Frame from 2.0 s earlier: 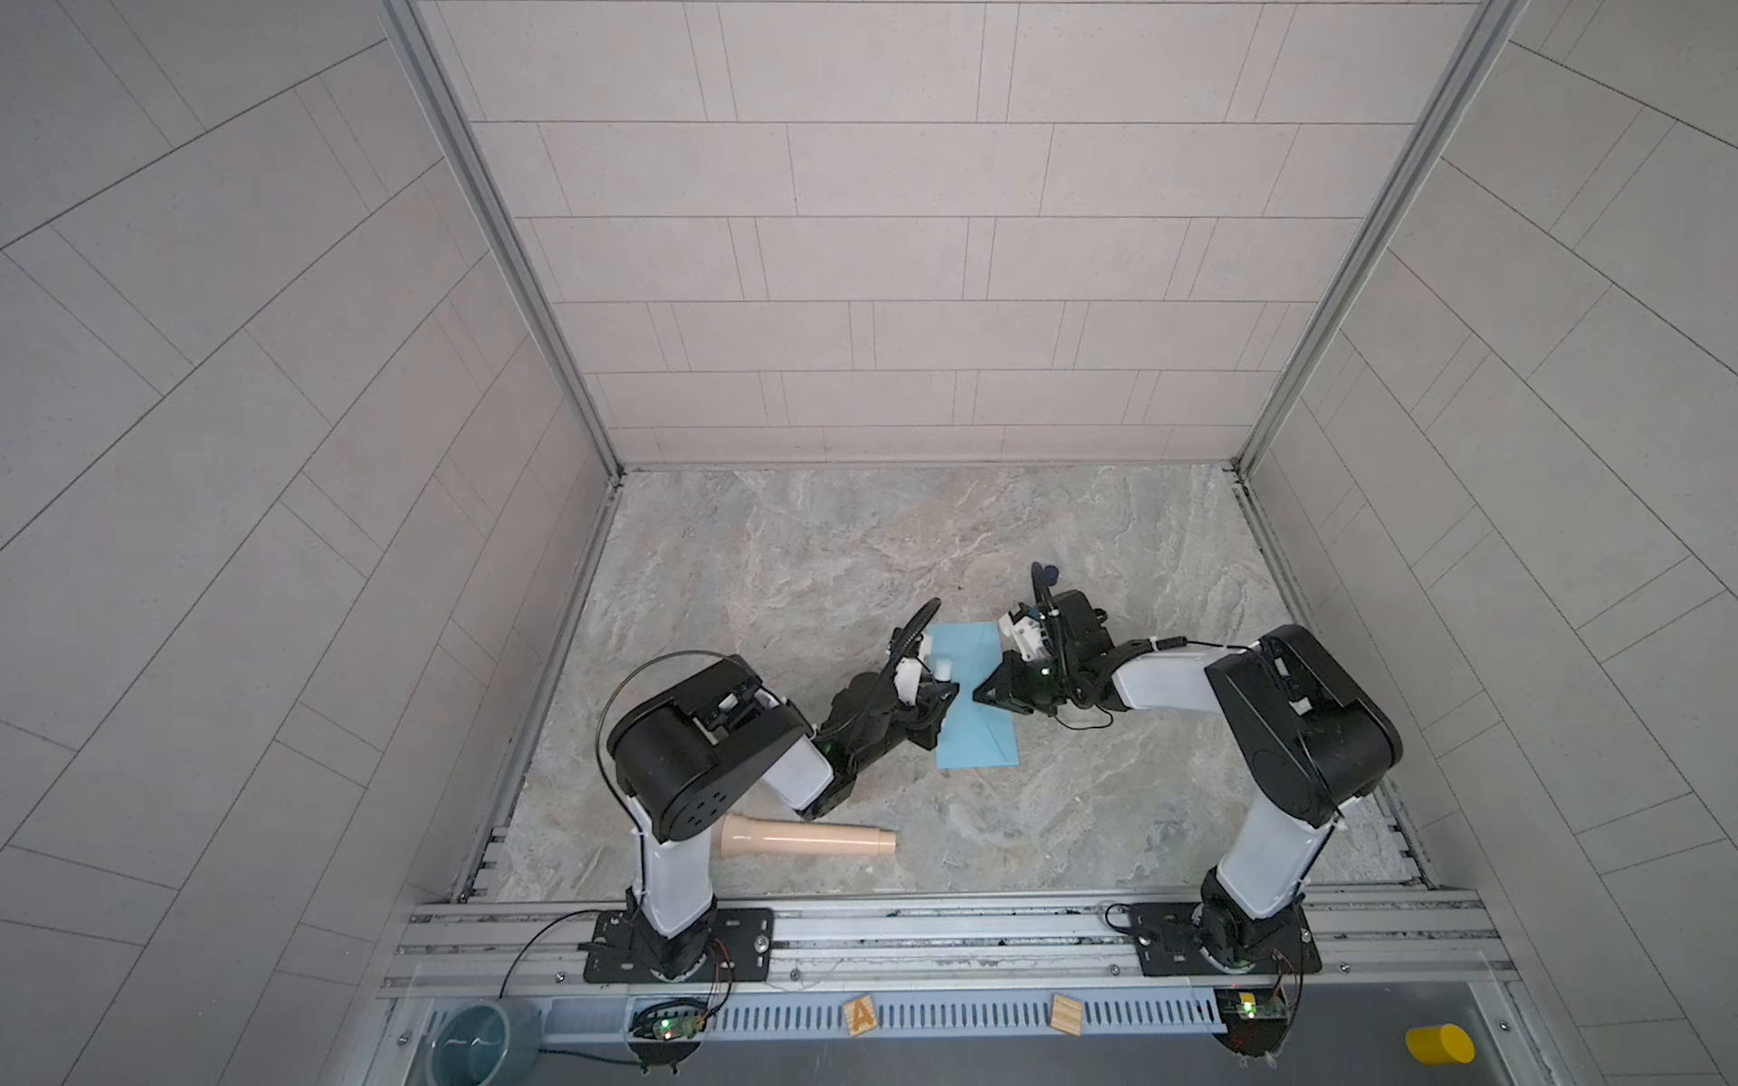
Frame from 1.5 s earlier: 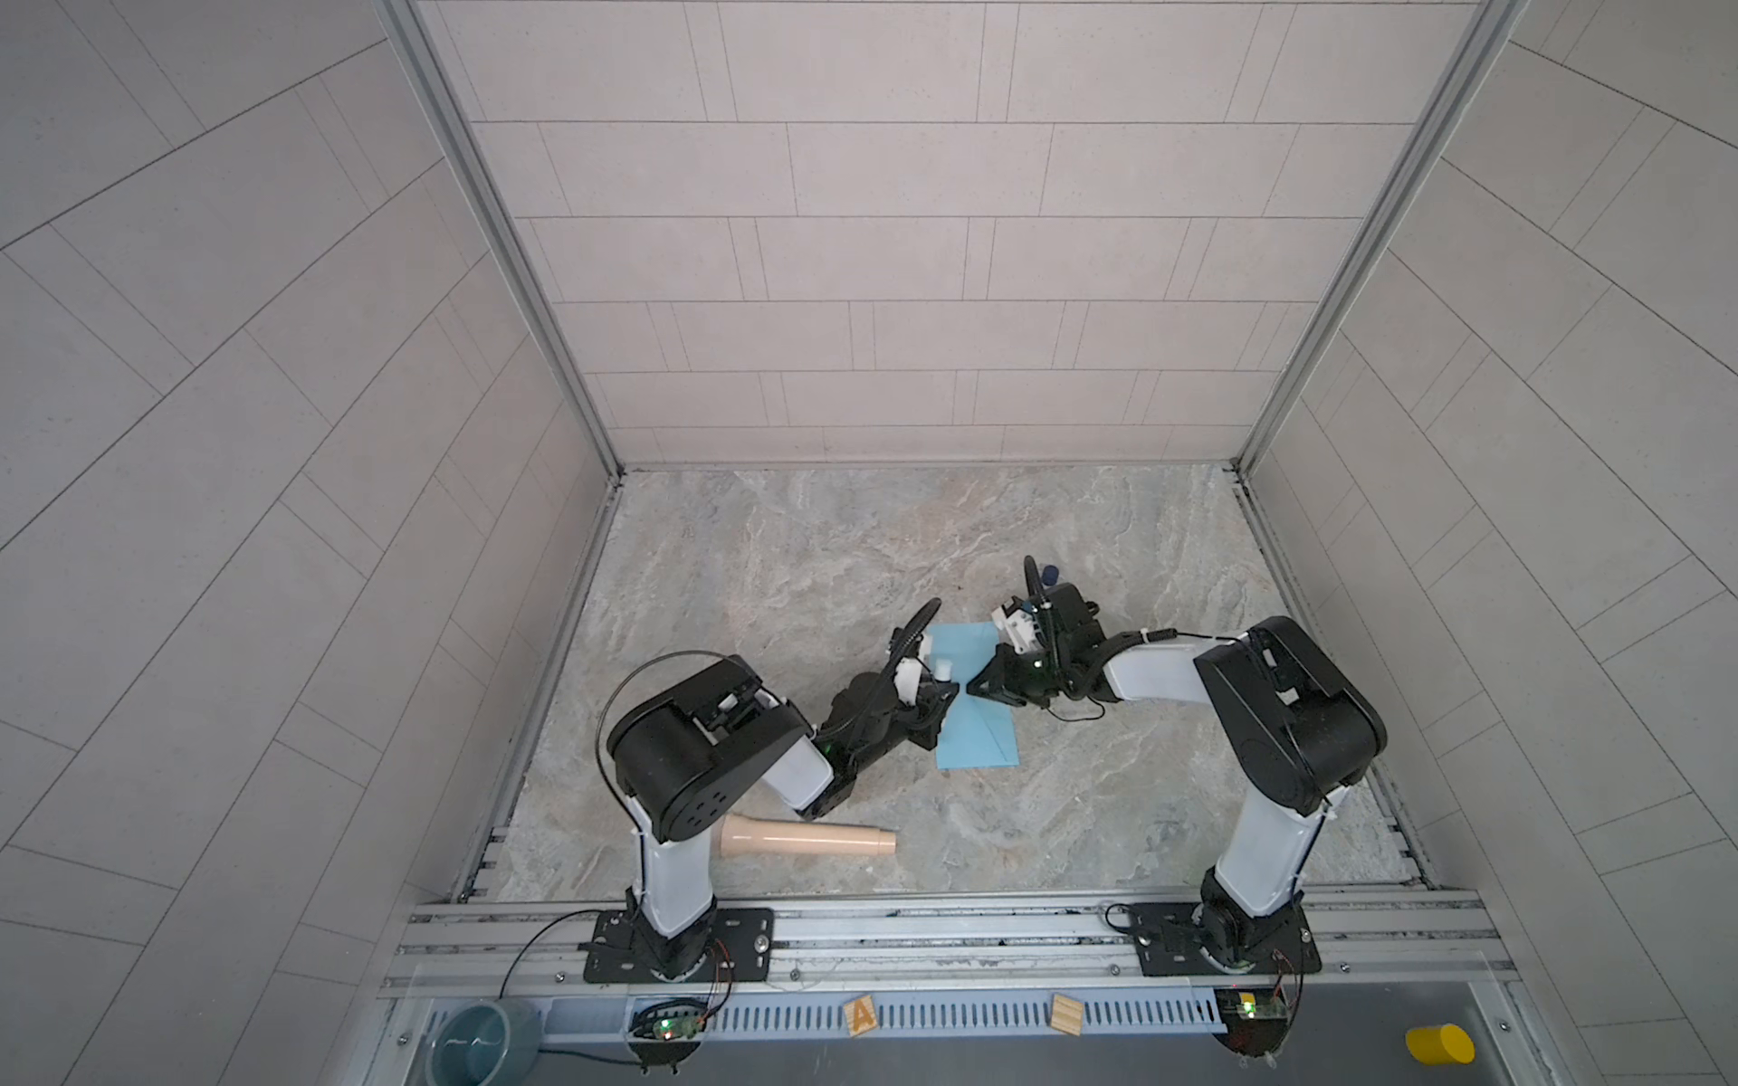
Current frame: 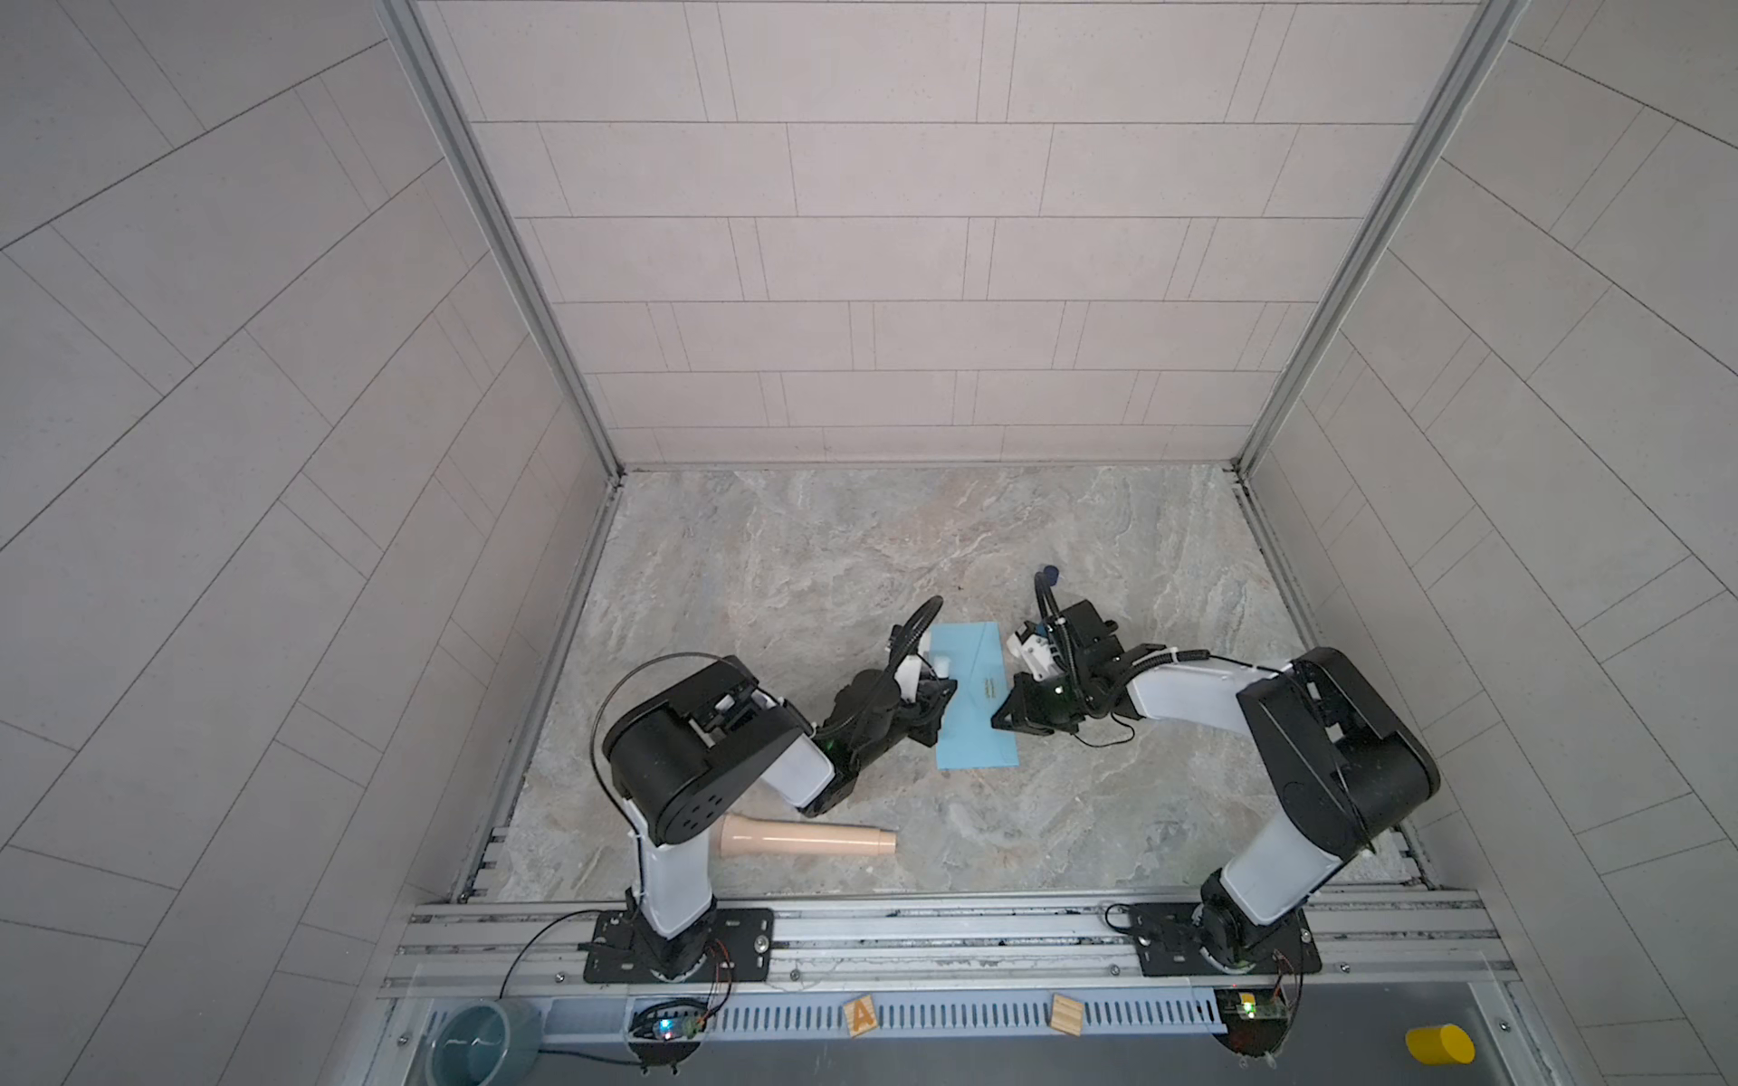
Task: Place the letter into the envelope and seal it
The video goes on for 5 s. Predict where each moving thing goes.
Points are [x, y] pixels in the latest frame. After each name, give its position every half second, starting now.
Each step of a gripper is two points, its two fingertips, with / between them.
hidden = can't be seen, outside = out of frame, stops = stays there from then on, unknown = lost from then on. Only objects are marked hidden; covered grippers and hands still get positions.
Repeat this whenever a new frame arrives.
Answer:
blue and white glue stick: [940, 673] [940, 673] [940, 673] [940, 673] [940, 673] [940, 673] [939, 673] [938, 673] [936, 672] [906, 630] [896, 614]
left gripper: [934, 676]/[956, 681] [934, 676]/[956, 681] [934, 676]/[956, 681] [934, 676]/[956, 681] [934, 676]/[956, 681] [934, 676]/[956, 681] [934, 676]/[956, 681] [932, 674]/[954, 680] [930, 672]/[952, 678] [901, 627]/[923, 632] [891, 610]/[913, 615]
right gripper: [991, 719]/[991, 725] [977, 694]/[977, 699] [966, 682]/[966, 687] [974, 699]/[974, 704] [983, 722]/[983, 728] [979, 713]/[979, 719] [971, 696]/[971, 701] [964, 684]/[964, 690] [956, 676]/[956, 681] [943, 653]/[943, 659] [928, 635]/[928, 641]

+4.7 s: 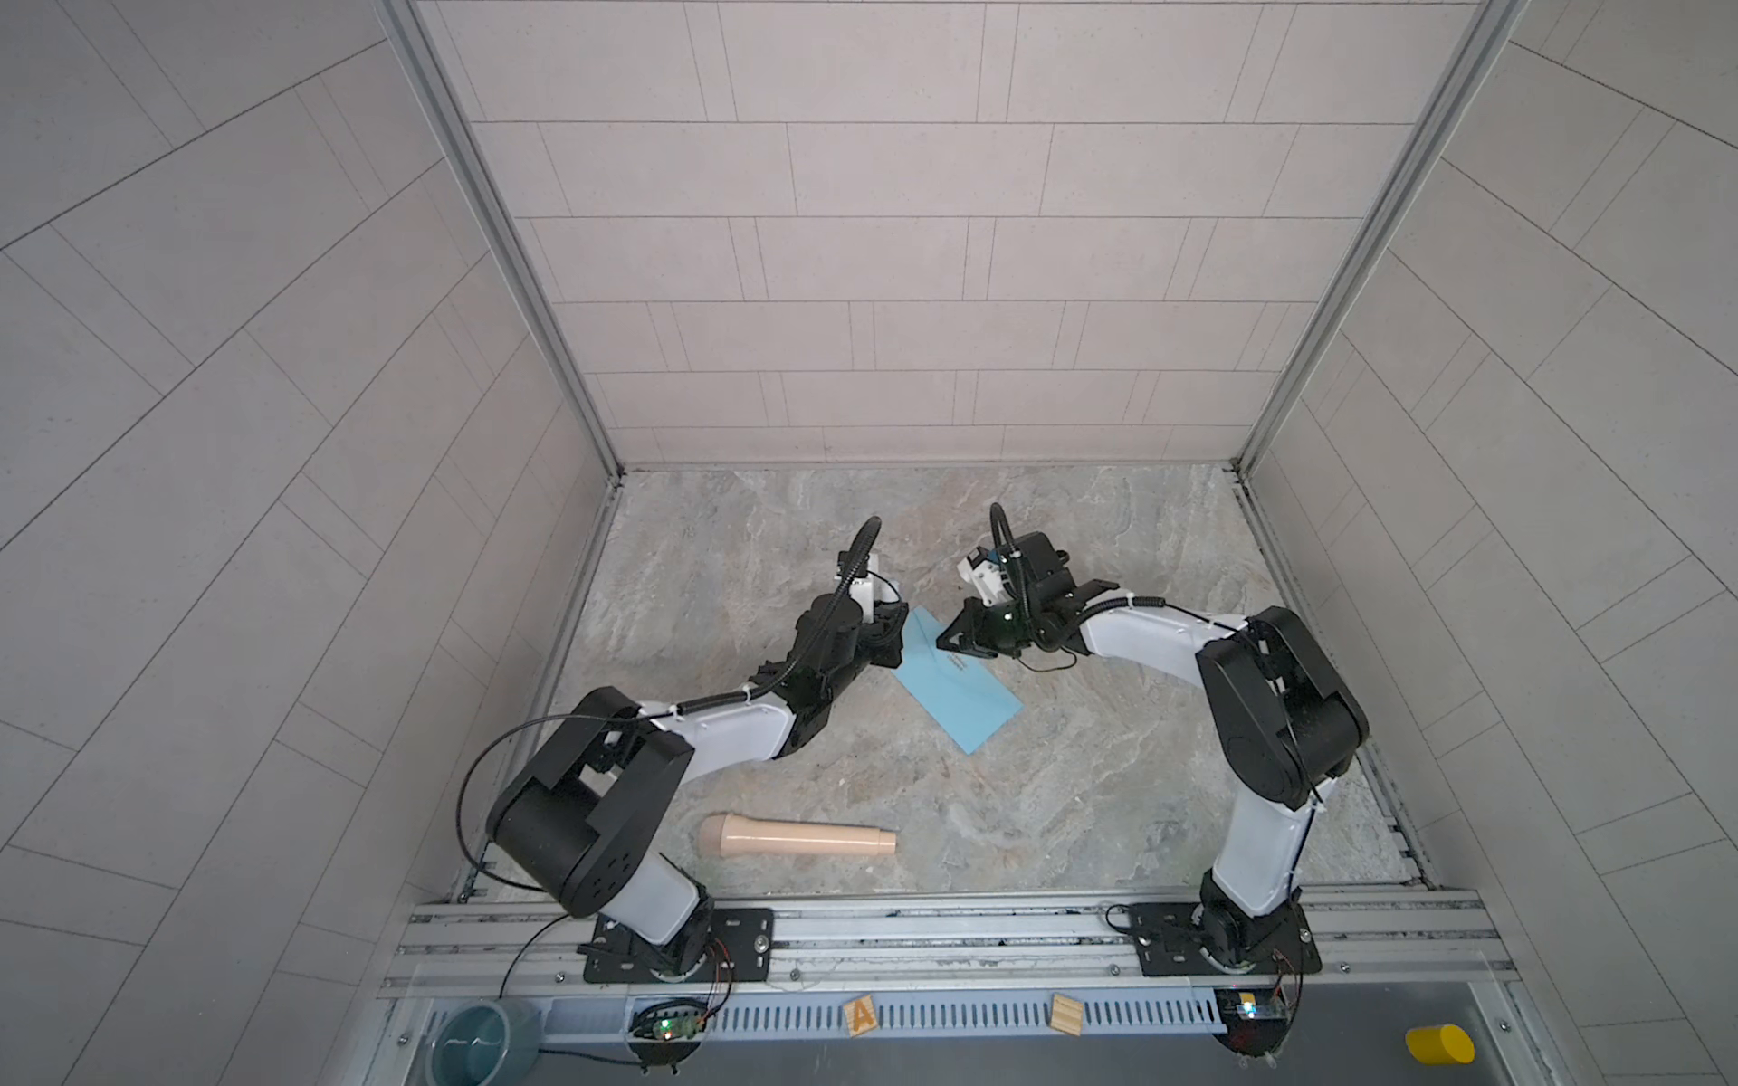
light blue envelope: [945, 679] [945, 679] [945, 679] [945, 679] [937, 692] [929, 706] [929, 706] [929, 706] [929, 706] [906, 711] [904, 711]
right gripper: [937, 641]/[937, 646] [923, 633]/[923, 638] [921, 630]/[921, 635] [923, 633]/[923, 638] [931, 652]/[931, 657] [940, 666]/[940, 672] [941, 661]/[941, 666] [942, 656]/[942, 661] [935, 662]/[935, 667] [932, 690]/[932, 696] [911, 687]/[911, 693]

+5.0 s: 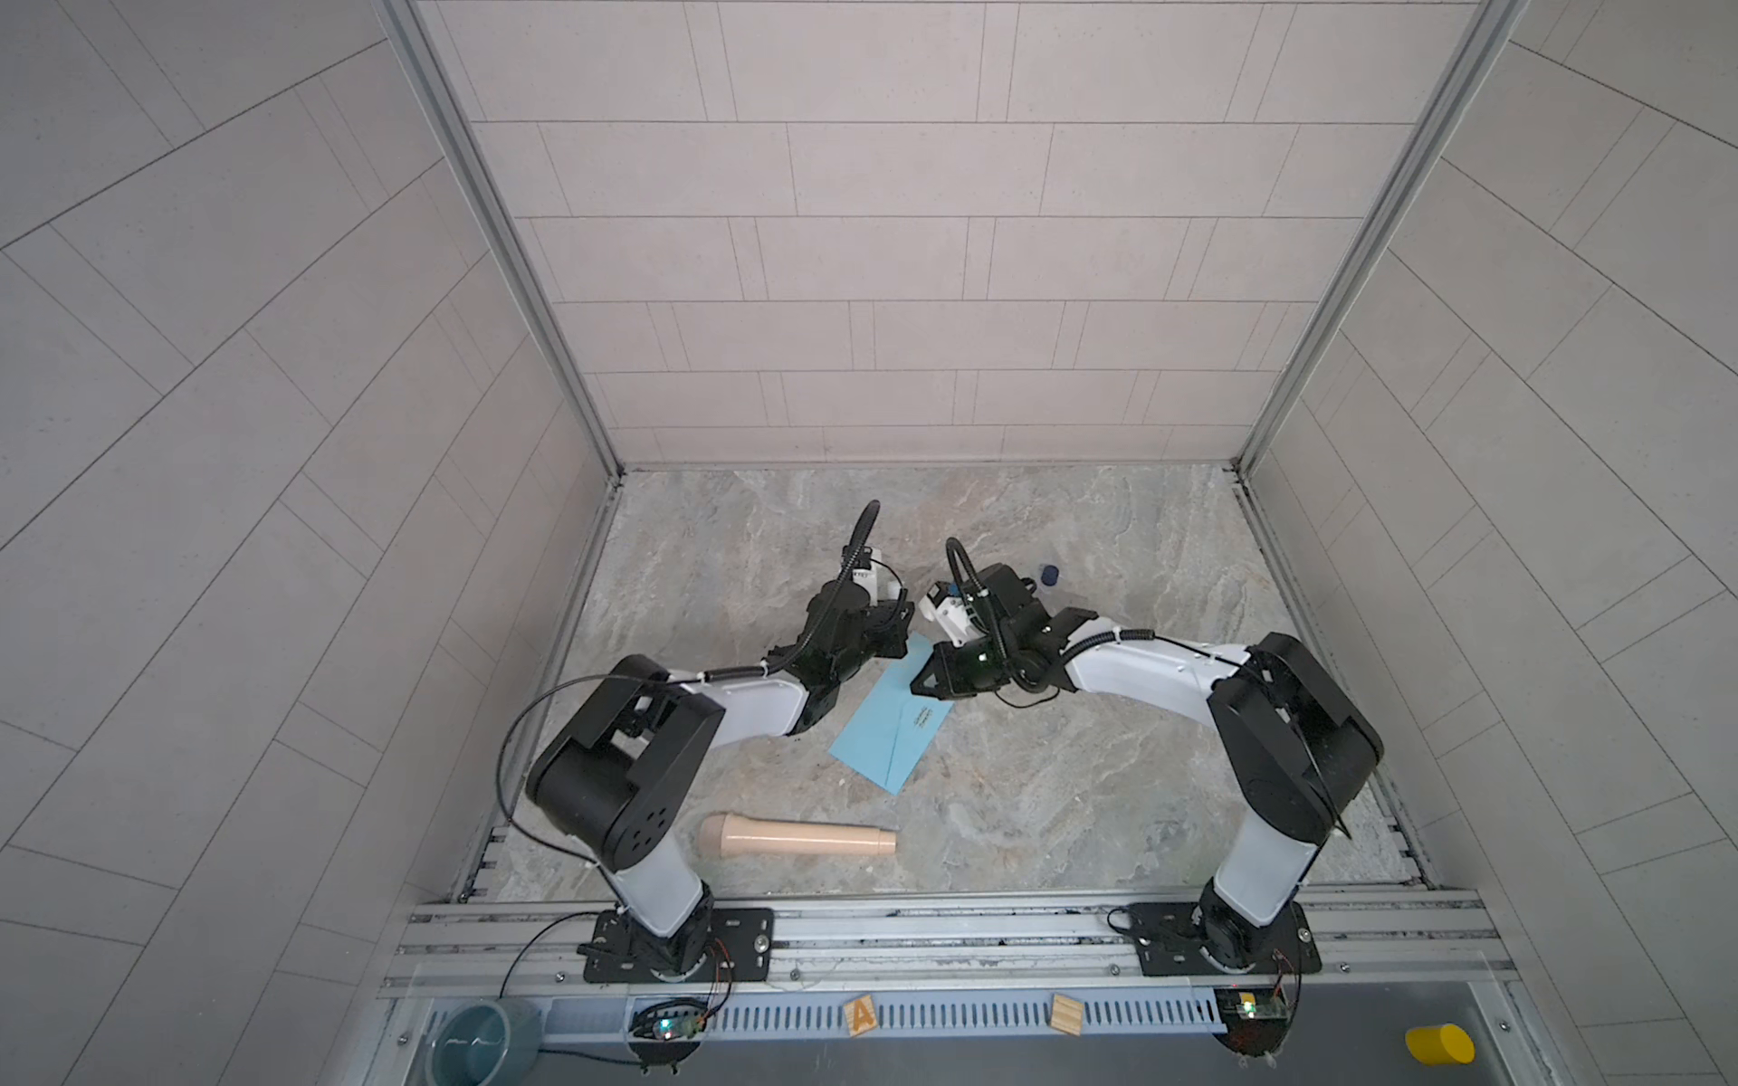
blue and white glue stick: [896, 600] [865, 653] [853, 679] [855, 688] [855, 690] [855, 690] [855, 690] [854, 679] [853, 668] stops
left gripper: [891, 600]/[912, 605] [860, 650]/[881, 656] [847, 679]/[869, 684] [850, 688]/[871, 695] [850, 690]/[872, 698] [850, 690]/[872, 698] [850, 690]/[872, 698] [849, 679]/[870, 686] [847, 668]/[869, 673] stops
right gripper: [910, 687]/[910, 692] [900, 720]/[900, 726] [899, 744]/[899, 749] [892, 742]/[892, 747] [891, 737]/[891, 742] [897, 712]/[897, 717] [908, 689]/[908, 694] [933, 671]/[931, 679] [953, 654]/[950, 666] [940, 641]/[935, 654] [923, 631]/[917, 646]

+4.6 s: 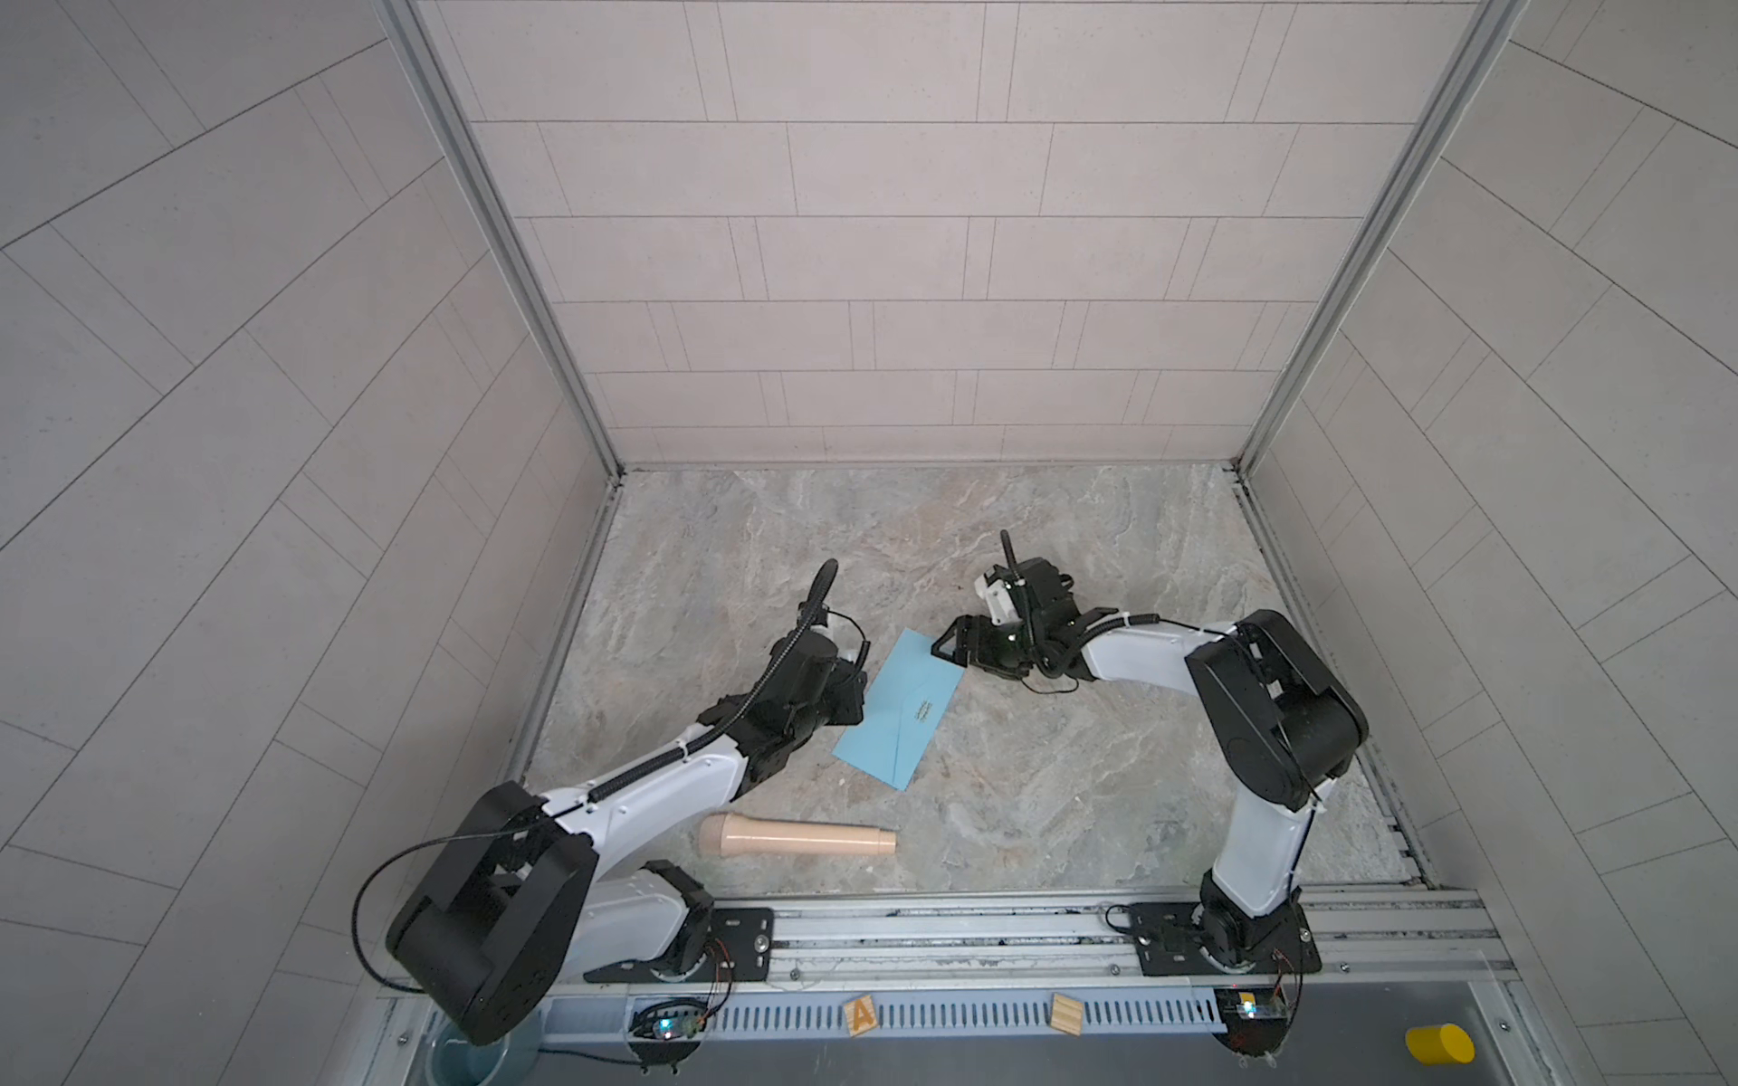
blue and white glue stick: [853, 668] [849, 664] [848, 657] [855, 637] [869, 606] [870, 580] [869, 571] [867, 570] [870, 576] [876, 582] [883, 586]
left gripper: [847, 668]/[869, 673] [844, 664]/[866, 670] [846, 656]/[868, 661] [859, 631]/[878, 637] [874, 592]/[886, 602] [875, 560]/[886, 571] [872, 550]/[883, 560] [870, 546]/[883, 557] [874, 553]/[887, 563] [881, 560]/[892, 572] [888, 565]/[899, 578]
right gripper: [937, 638]/[931, 652] [920, 630]/[913, 645] [913, 619]/[905, 635] [930, 603]/[921, 622] [961, 582]/[948, 611] [926, 591]/[918, 619] [896, 592]/[890, 615] [886, 592]/[883, 609] [888, 597]/[883, 615] [893, 603]/[884, 622] [905, 603]/[891, 624]

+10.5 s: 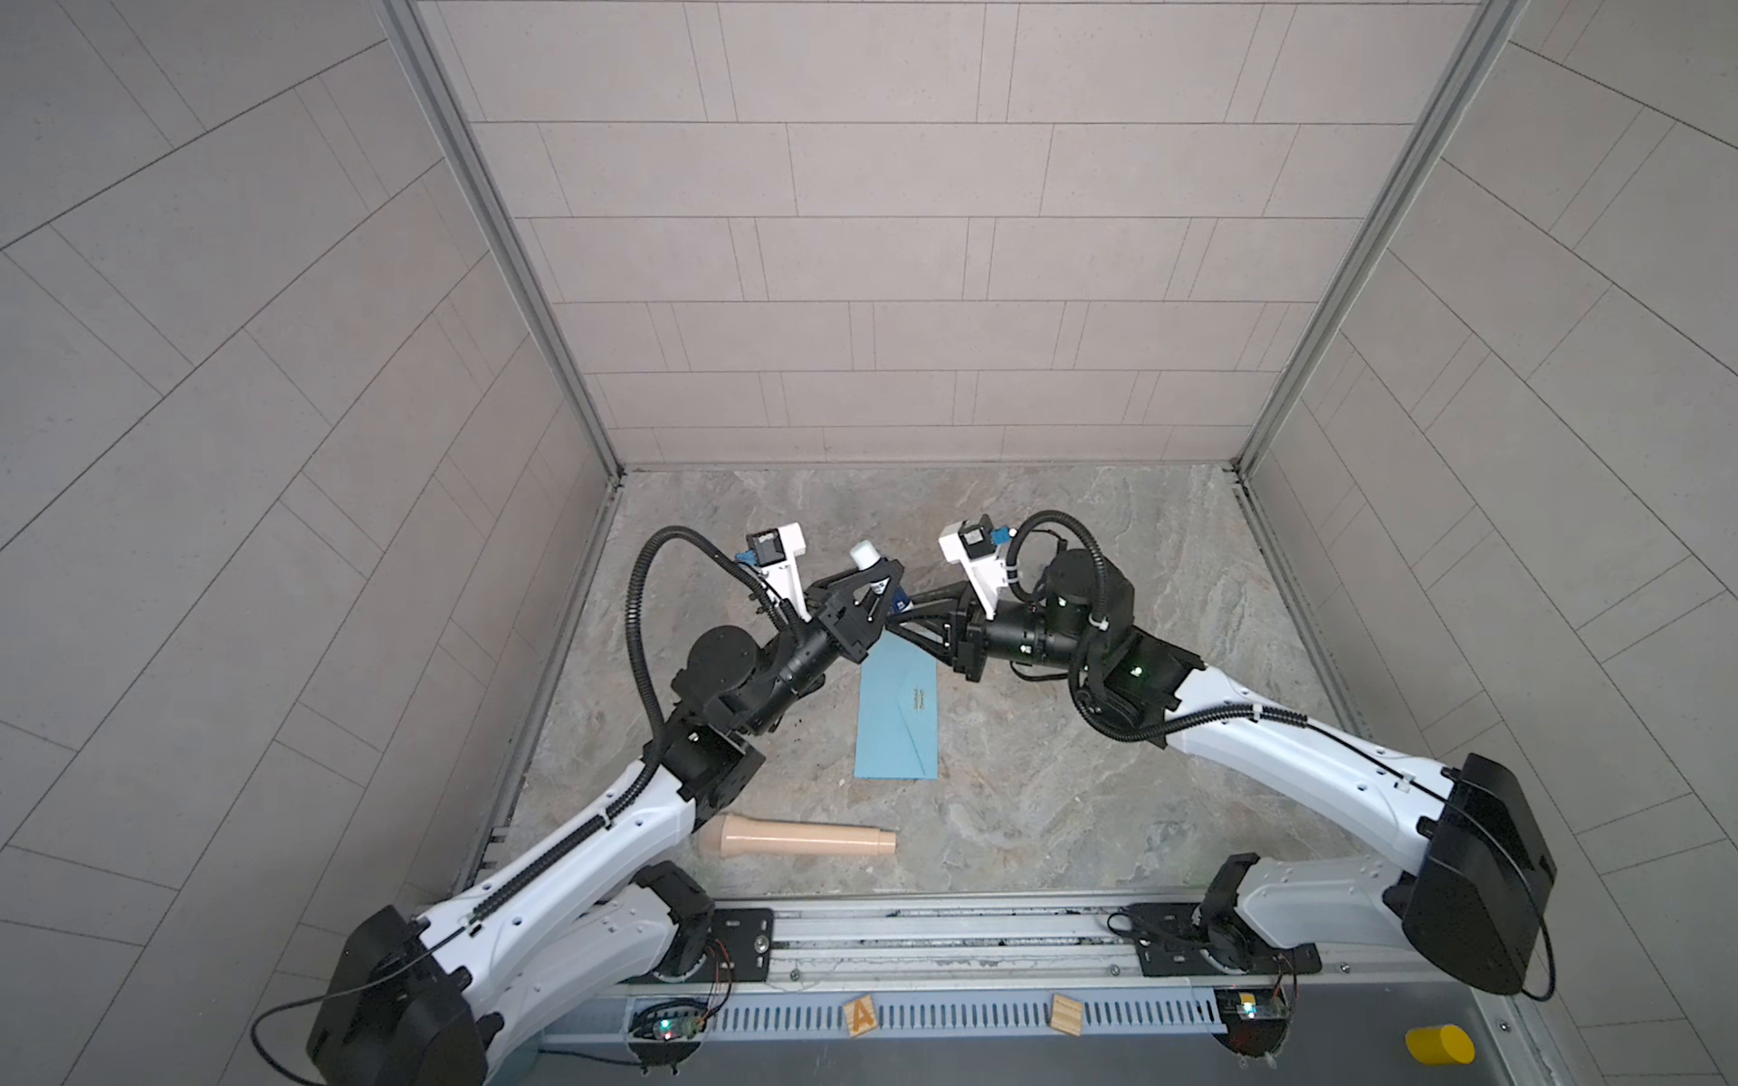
blue and white glue stick: [885, 581] [880, 578] [883, 583] [883, 586] [889, 584] [891, 580] [893, 579] [889, 580] [886, 597] [888, 627] [888, 652]
left gripper: [894, 559]/[904, 570] [888, 554]/[899, 565] [891, 561]/[902, 572] [891, 565]/[902, 576] [899, 563]/[910, 574] [899, 559]/[910, 569] [899, 557]/[910, 568] [896, 555]/[906, 566] [894, 574]/[909, 586] [896, 611]/[918, 624] [896, 638]/[915, 652]
right gripper: [899, 600]/[888, 622] [902, 592]/[885, 616] [917, 594]/[890, 621] [953, 570]/[915, 619] [924, 586]/[906, 623] [909, 595]/[898, 620] [907, 595]/[897, 617] [904, 588]/[891, 613] [927, 582]/[907, 620] [975, 578]/[942, 638] [959, 614]/[942, 681]

